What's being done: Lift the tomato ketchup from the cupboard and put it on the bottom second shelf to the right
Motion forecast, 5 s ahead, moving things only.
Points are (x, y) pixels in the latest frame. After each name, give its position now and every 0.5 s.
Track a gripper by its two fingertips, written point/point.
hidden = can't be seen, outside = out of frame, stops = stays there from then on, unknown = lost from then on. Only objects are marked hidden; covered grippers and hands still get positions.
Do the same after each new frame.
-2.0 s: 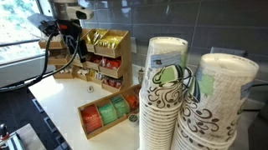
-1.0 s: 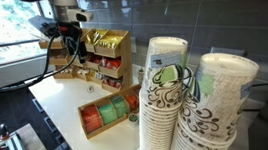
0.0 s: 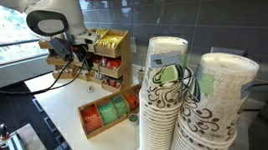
gripper: (90, 71)/(82, 63) (90, 76)/(83, 67) (87, 84)/(86, 73) (88, 85)/(91, 73) (88, 85)/(91, 73) (87, 86)/(91, 75) (85, 93)/(91, 82) (86, 95)/(93, 86) (87, 95)/(92, 90) (90, 93)/(94, 89) (91, 92)/(92, 90)

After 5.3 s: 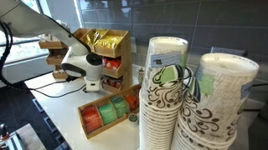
gripper: (91, 91)/(92, 91) (91, 91)/(92, 90) (87, 93)/(94, 87) (85, 94)/(93, 87) (88, 92)/(90, 89) (89, 90)/(90, 90) (87, 91)/(91, 87) (81, 93)/(90, 86) (81, 93)/(88, 87) (84, 91)/(85, 90) (85, 90)/(85, 90)

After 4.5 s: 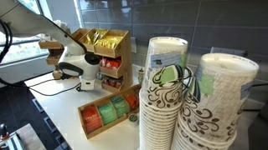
small white ketchup packet: hidden hidden hidden hidden (92, 77) (93, 74) (94, 73) (95, 72) stops
gripper: (84, 91)/(85, 90) (85, 90)/(85, 90) (87, 85)/(87, 85) (88, 79)/(88, 79) (92, 77)/(92, 77) (94, 76)/(94, 76) (94, 74)/(94, 74) (95, 72)/(95, 72) (96, 76)/(96, 76) (94, 74)/(94, 73) (96, 73)/(96, 73)

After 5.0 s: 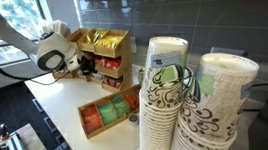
gripper: (96, 73)/(96, 73) (94, 74)/(94, 74) (94, 75)/(94, 75) (95, 75)/(95, 75) (94, 78)/(96, 76) (91, 81)/(97, 74) (90, 84)/(98, 75) (93, 84)/(99, 74) (93, 83)/(98, 74) (94, 85)/(97, 75) (96, 84)/(96, 74)

